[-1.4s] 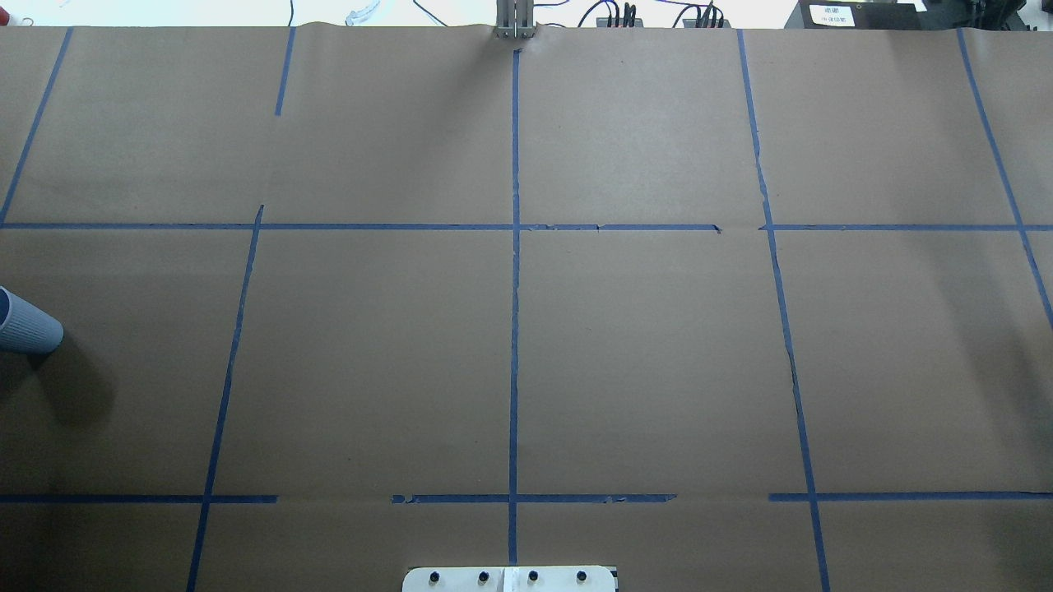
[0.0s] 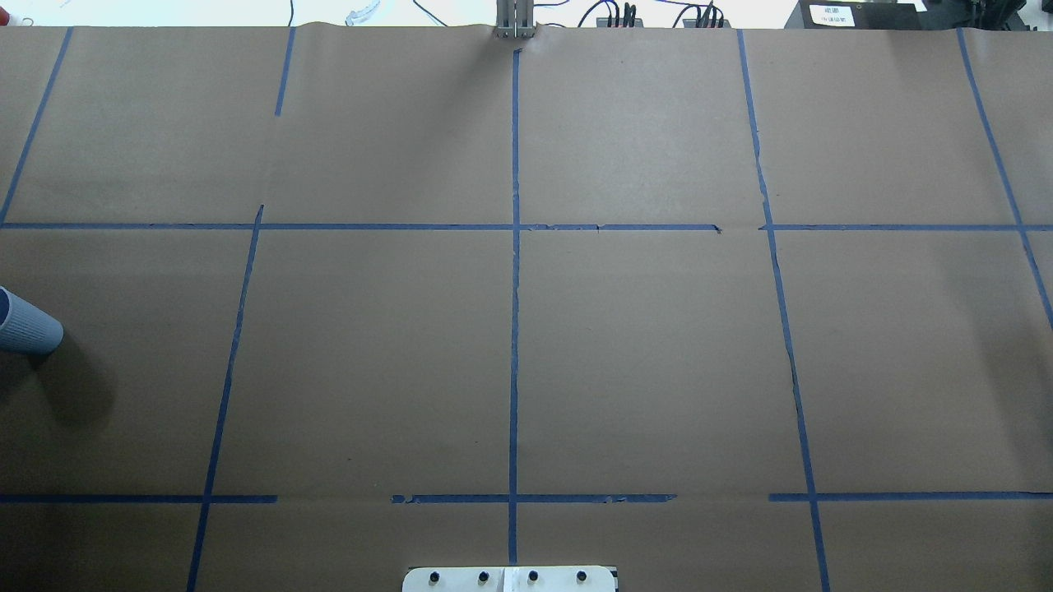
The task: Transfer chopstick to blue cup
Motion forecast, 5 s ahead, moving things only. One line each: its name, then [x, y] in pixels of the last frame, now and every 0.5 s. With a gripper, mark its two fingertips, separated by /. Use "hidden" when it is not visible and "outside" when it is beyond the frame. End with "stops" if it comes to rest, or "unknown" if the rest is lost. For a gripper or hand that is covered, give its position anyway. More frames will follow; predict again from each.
blue cup: [20, 321] [20, 321] [20, 321] [20, 321] [30, 305] [153, 253] [439, 292] [517, 300] [531, 310] [523, 314] [519, 314]
robot's left gripper: outside outside outside outside outside [134, 268]/[137, 267] [417, 305]/[420, 304] [492, 313]/[495, 313] [501, 322]/[504, 322] [494, 325]/[496, 324] [472, 325]/[507, 318]

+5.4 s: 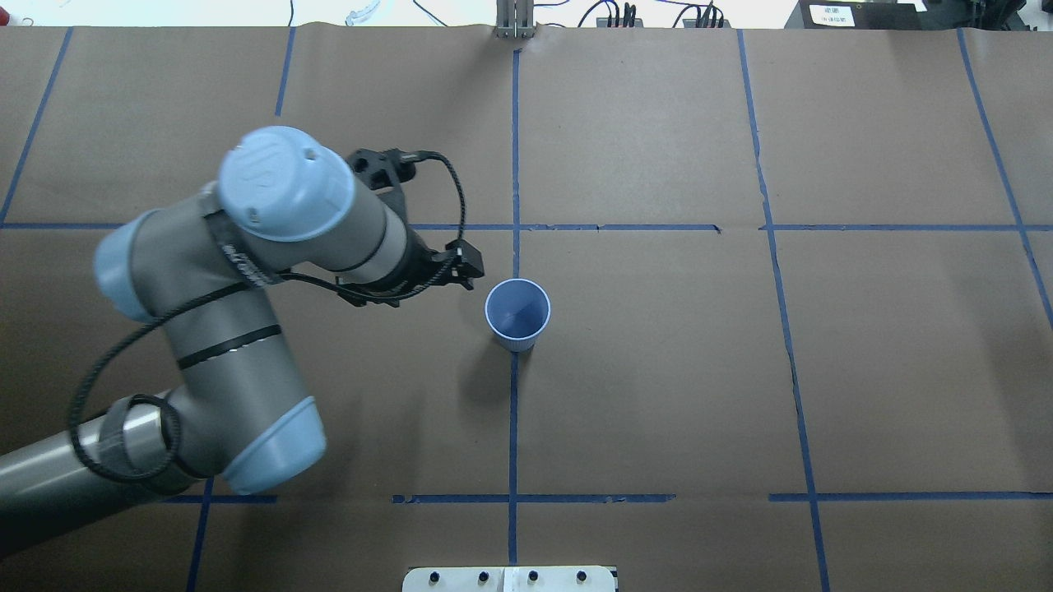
robot's left gripper: [403, 301]/[469, 285] [373, 288]/[441, 270] [371, 287]/[438, 269] [370, 287]/[437, 269] [368, 288]/[435, 270] [367, 288]/[435, 270] [368, 287]/[435, 269] [364, 290]/[431, 272] stops

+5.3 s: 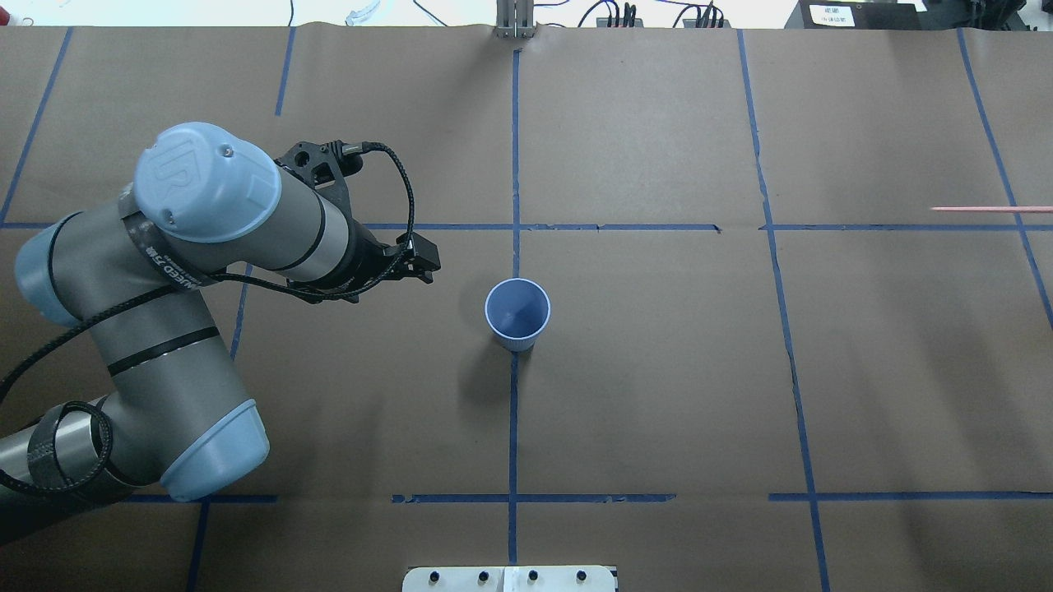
pink chopstick: [1017, 209] [833, 219] [715, 248] [605, 279] [570, 281] [553, 300] stops
robot's left gripper: [358, 295]/[425, 276] [357, 294]/[424, 276] [357, 294]/[424, 276] [357, 294]/[424, 276] [357, 294]/[424, 276] [357, 295]/[424, 277] [343, 298]/[409, 280] [251, 300]/[319, 295] [100, 291]/[170, 301] outside/[9, 280] outside
robot's right gripper: outside [876, 211]/[882, 218] [685, 258]/[692, 264] [610, 280]/[616, 285] [575, 280]/[581, 285] [551, 284]/[563, 293] [570, 242]/[619, 282] [734, 206]/[792, 258] [933, 216]/[992, 244] outside outside

